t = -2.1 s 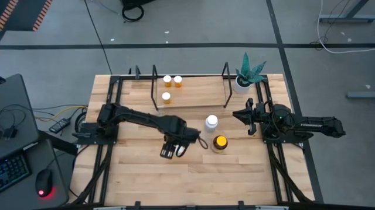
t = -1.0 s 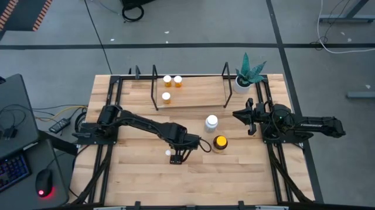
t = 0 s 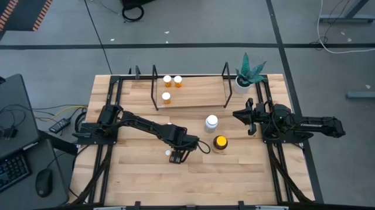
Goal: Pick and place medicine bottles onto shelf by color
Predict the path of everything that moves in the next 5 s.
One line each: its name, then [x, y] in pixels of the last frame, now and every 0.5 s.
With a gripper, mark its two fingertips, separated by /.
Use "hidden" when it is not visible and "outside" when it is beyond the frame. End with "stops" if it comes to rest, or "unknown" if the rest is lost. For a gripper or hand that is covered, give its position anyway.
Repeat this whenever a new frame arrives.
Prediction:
robot's left gripper: [183, 143]/[182, 153] [184, 138]/[183, 146] [184, 120]/[183, 128] [182, 105]/[182, 112] [185, 92]/[185, 100] [182, 91]/[183, 98] [181, 93]/[182, 100] [179, 94]/[180, 101] [179, 93]/[180, 102] [183, 88]/[184, 100] [203, 108]/[201, 120]

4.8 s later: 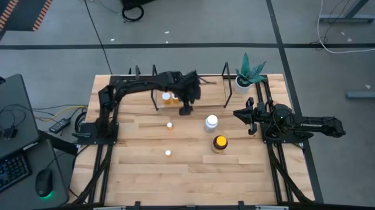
white medicine bottle: [211, 124] [211, 124] [211, 124] [211, 124] [211, 123] [211, 115] [210, 95] [206, 76] stops
robot's left gripper: [194, 100]/[193, 111] [214, 112]/[212, 125] [213, 113]/[212, 127] [213, 115]/[212, 129] [215, 116]/[214, 127] [215, 108]/[214, 117] [213, 86]/[213, 96] [208, 68]/[209, 77] stops

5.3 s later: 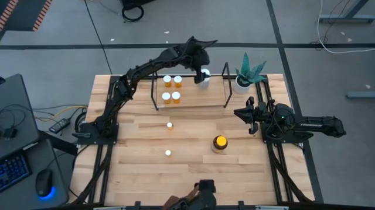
brown bottle with yellow cap: [220, 144] [220, 144] [220, 144] [220, 144] [220, 144] [220, 144] [217, 139] [213, 114] [212, 93] stops
robot's left gripper: [209, 65]/[210, 77] [211, 101]/[206, 111] [214, 126]/[207, 137] [225, 132]/[220, 144] [226, 137]/[222, 150] [225, 137]/[222, 150] [223, 137]/[220, 145] [218, 109]/[217, 117] [215, 82]/[216, 90] stops

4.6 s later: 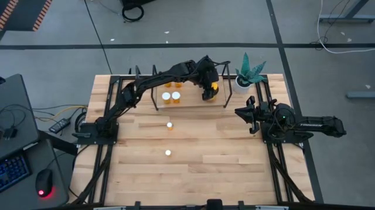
robot's left gripper: [215, 83]/[216, 91] [215, 78]/[216, 89] [199, 63]/[202, 74] [188, 65]/[193, 73] [194, 67]/[199, 76] [198, 68]/[203, 77] [201, 68]/[205, 77] [194, 80]/[195, 90] [184, 109]/[184, 118] [177, 118]/[176, 125] [171, 119]/[170, 126]

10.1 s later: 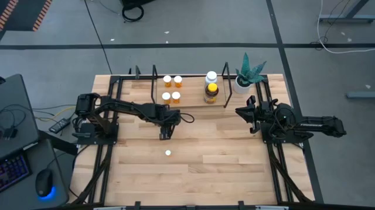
small orange vial with white cap: hidden hidden hidden [191, 95] [193, 83] [193, 80] hidden hidden hidden hidden hidden
robot's left gripper: [171, 121]/[171, 127] [174, 121]/[174, 126] [184, 109]/[184, 114] [189, 87]/[190, 92] [191, 79]/[193, 83] [191, 75]/[193, 79] [190, 79]/[192, 83] [188, 80]/[190, 83] [187, 79]/[189, 83] [187, 78]/[190, 84] [186, 77]/[189, 86]

